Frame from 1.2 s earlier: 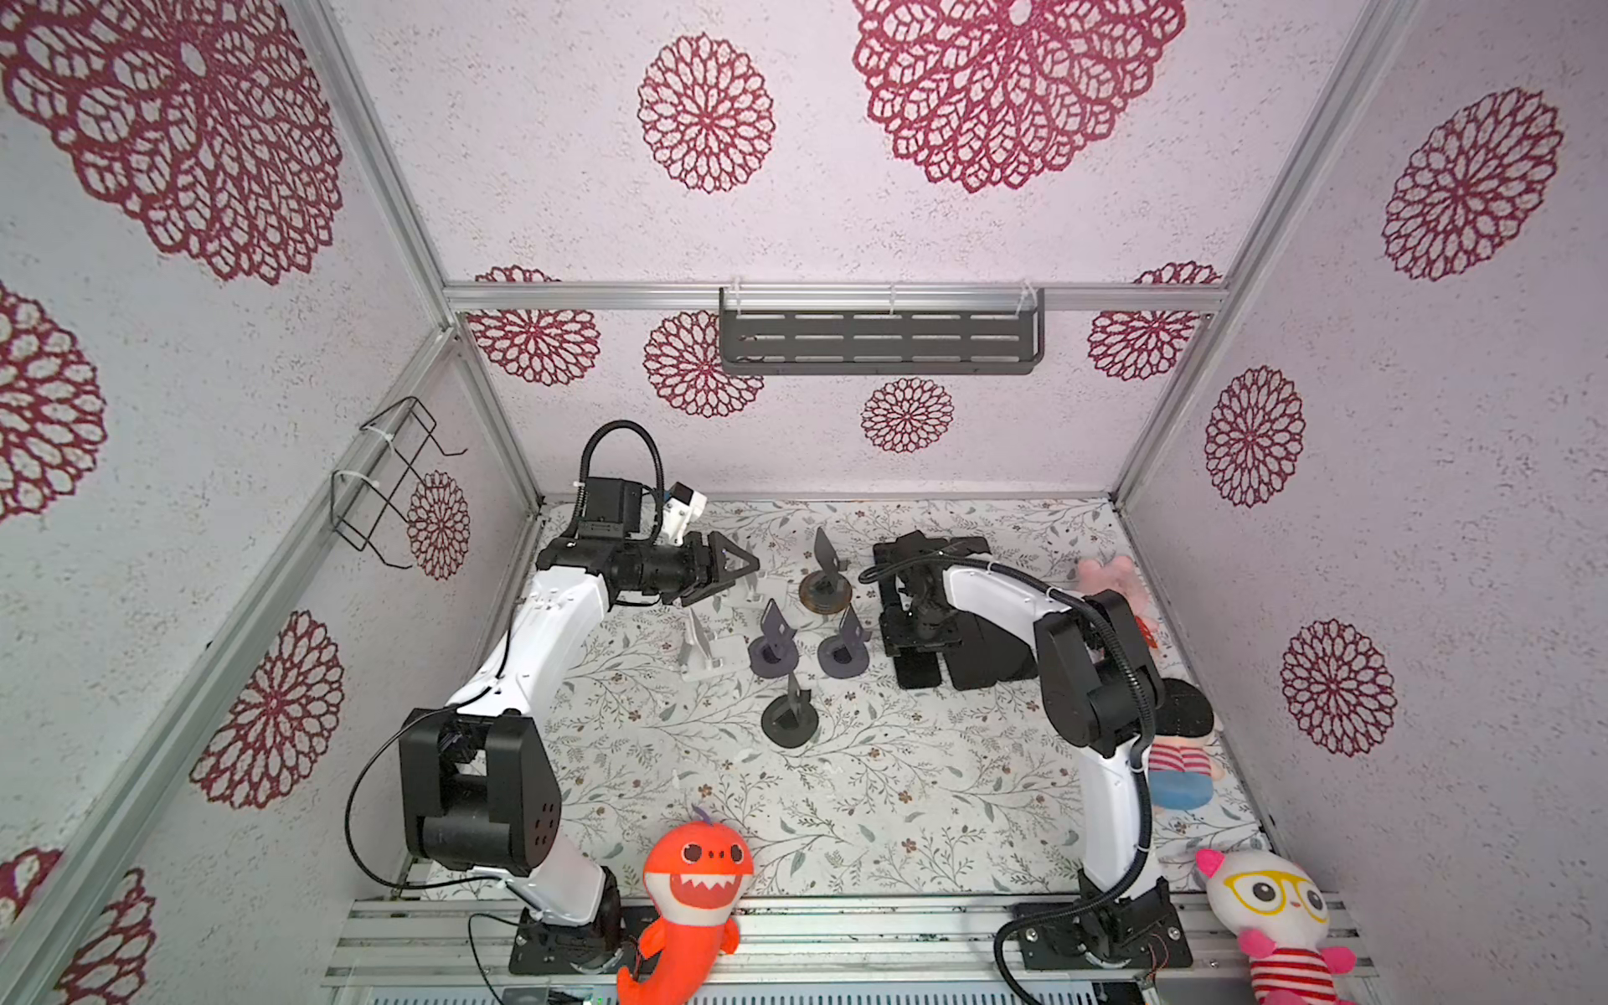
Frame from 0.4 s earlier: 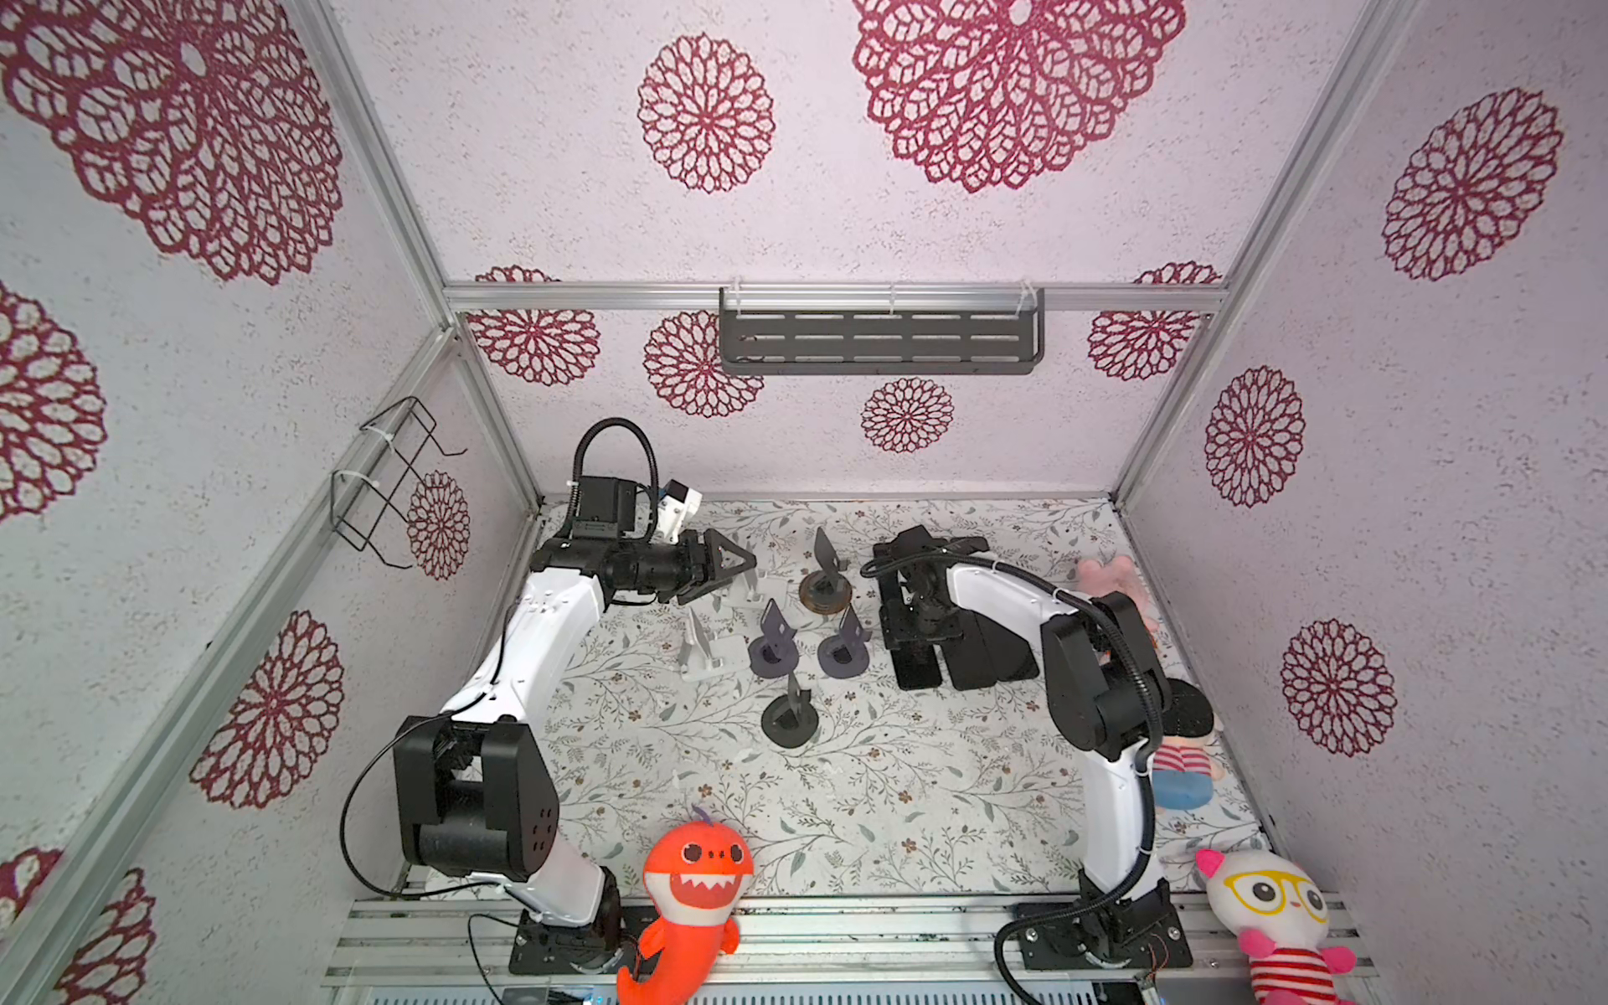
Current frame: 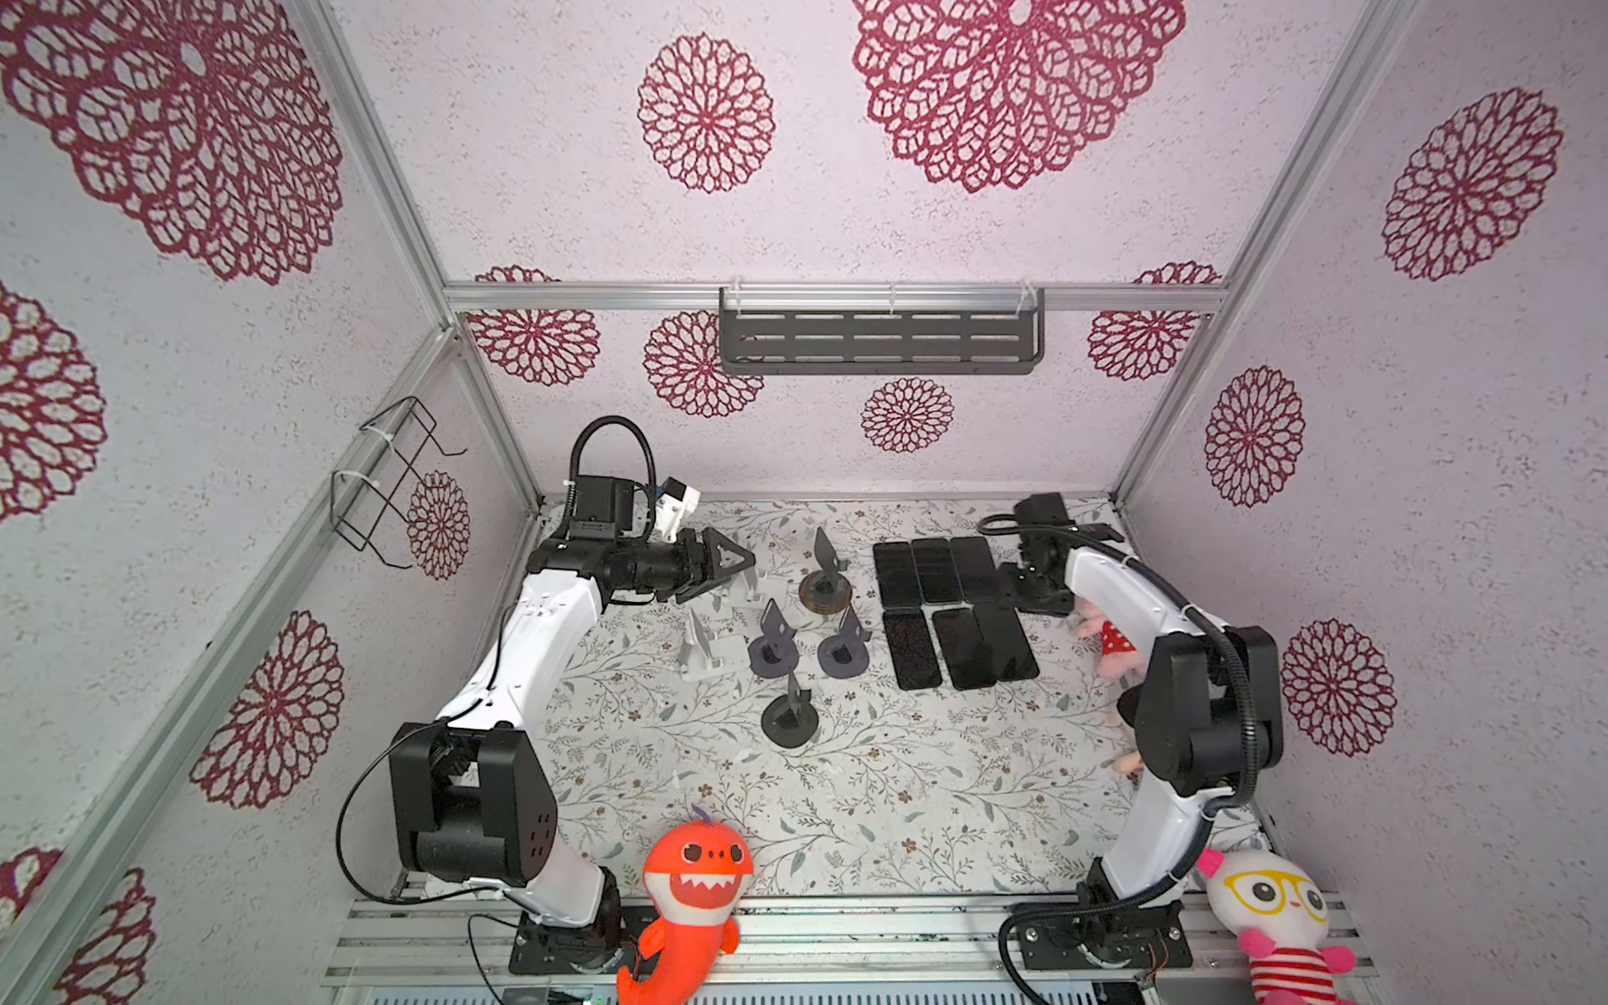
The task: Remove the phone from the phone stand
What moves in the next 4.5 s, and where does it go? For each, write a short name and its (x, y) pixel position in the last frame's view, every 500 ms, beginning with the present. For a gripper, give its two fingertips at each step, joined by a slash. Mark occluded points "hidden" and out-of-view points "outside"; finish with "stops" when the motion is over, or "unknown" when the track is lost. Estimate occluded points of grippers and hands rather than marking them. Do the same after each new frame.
robot's left gripper: (730, 575)/(753, 560) (728, 575)/(751, 559) (727, 574)/(751, 559) (726, 574)/(750, 558) (726, 574)/(749, 558) (623, 573)/(685, 560) (520, 666)/(587, 639) (519, 663)/(582, 637) (549, 637)/(610, 619) (552, 625)/(613, 609)
robot's right gripper: (1001, 602)/(1038, 606) (1044, 639)/(1069, 642) (1035, 636)/(1060, 639) (1023, 639)/(1049, 644) (1034, 632)/(1067, 639) (1028, 592)/(1096, 599) (1033, 632)/(1099, 637) stops

